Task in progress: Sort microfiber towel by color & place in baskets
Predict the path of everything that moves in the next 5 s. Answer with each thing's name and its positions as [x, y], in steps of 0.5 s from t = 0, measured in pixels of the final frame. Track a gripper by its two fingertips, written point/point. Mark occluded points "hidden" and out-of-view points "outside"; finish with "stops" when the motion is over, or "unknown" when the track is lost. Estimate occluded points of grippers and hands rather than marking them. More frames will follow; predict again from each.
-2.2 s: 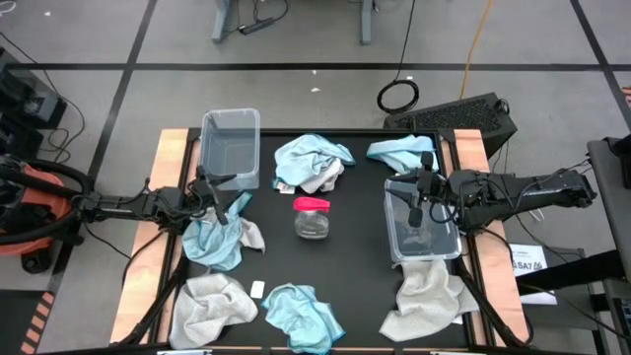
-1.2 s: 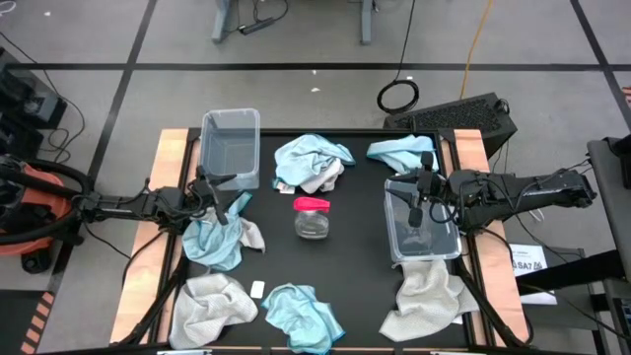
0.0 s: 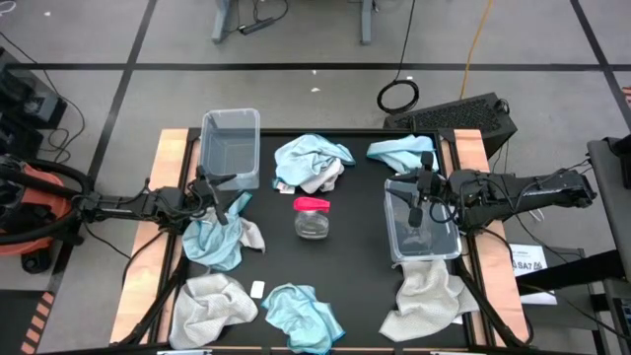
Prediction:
robot's right gripper: [385, 189]/[387, 179] [385, 189]/[387, 179] [385, 189]/[387, 179] [385, 189]/[387, 179] [385, 189]/[387, 179] [385, 189]/[387, 179] [384, 198]/[384, 188] [381, 215]/[378, 204] [370, 261]/[365, 250] [387, 296]/[381, 276] [412, 317]/[410, 297]

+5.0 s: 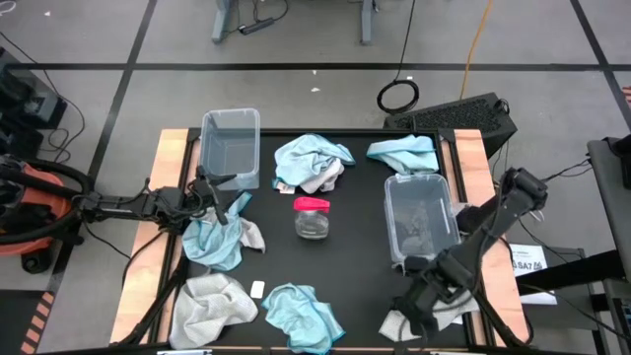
white microfiber towel: [428, 301] [428, 301] [428, 301] [427, 300] [426, 299] [422, 298] [416, 297] [402, 279] [389, 262] [386, 242] [399, 217]
robot's right gripper: [412, 317]/[410, 297] [430, 324]/[432, 305] [430, 319]/[433, 302] [423, 318]/[427, 302] [423, 311]/[424, 305] [422, 309]/[422, 308] [415, 303]/[415, 303] [402, 289]/[402, 289] [393, 263]/[393, 263] [398, 229]/[398, 229] [412, 205]/[412, 205]

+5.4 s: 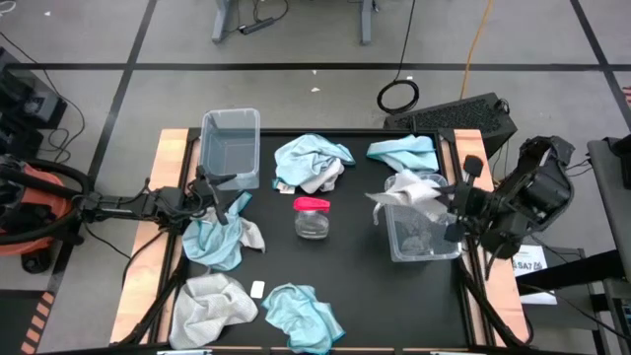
white microfiber towel: [410, 197] [419, 205] [415, 215] [412, 219] [416, 222] [419, 226] [418, 227] stops
robot's right gripper: [427, 190]/[427, 190] [433, 194]/[433, 194] [431, 208]/[431, 208] [427, 214]/[427, 214] [420, 219]/[420, 219] [413, 226]/[413, 222] [409, 234]/[410, 224] [407, 236]/[409, 222] [408, 233]/[409, 218] [399, 229]/[400, 213] [380, 245]/[378, 227]

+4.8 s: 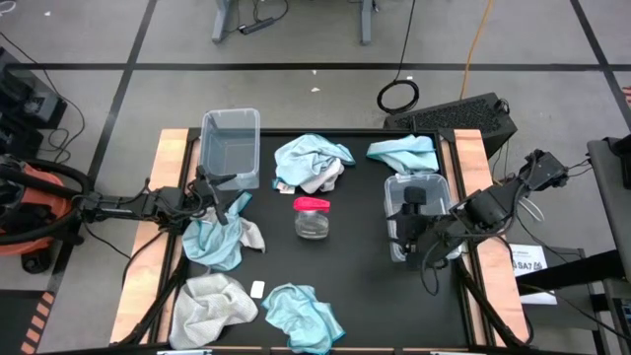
robot's left gripper: [237, 177]/[244, 192] [237, 177]/[244, 192] [237, 177]/[244, 192] [237, 175]/[244, 191] [232, 167]/[237, 180] [237, 180]/[238, 195] [249, 195]/[247, 211] [265, 203]/[263, 222] [286, 243]/[279, 262] [299, 275]/[291, 294] [306, 292]/[298, 310]
robot's right gripper: [386, 237]/[386, 220] [375, 255]/[371, 238] [369, 268]/[363, 252] [371, 277]/[364, 261] stops

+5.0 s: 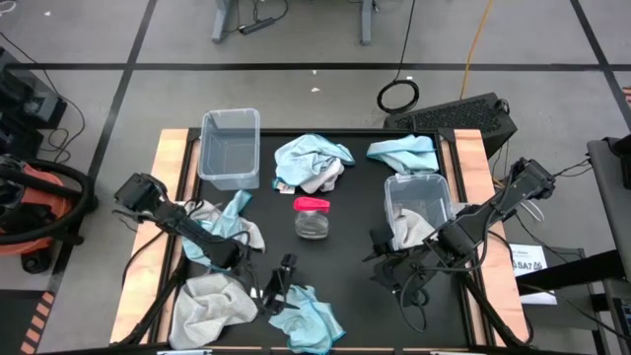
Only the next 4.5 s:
light blue microfiber towel: [303, 318] [305, 319] [312, 321] [314, 321] [306, 298] [290, 264] [266, 219] [235, 173] [226, 157] [227, 152]
robot's left gripper: [306, 292]/[298, 310] [306, 300]/[297, 318] [309, 307]/[300, 324] [304, 313]/[304, 314] [300, 287]/[299, 289] [284, 254]/[283, 256] [259, 211]/[259, 212] [223, 165]/[224, 166] [207, 145]/[209, 146] [221, 142]/[221, 143]

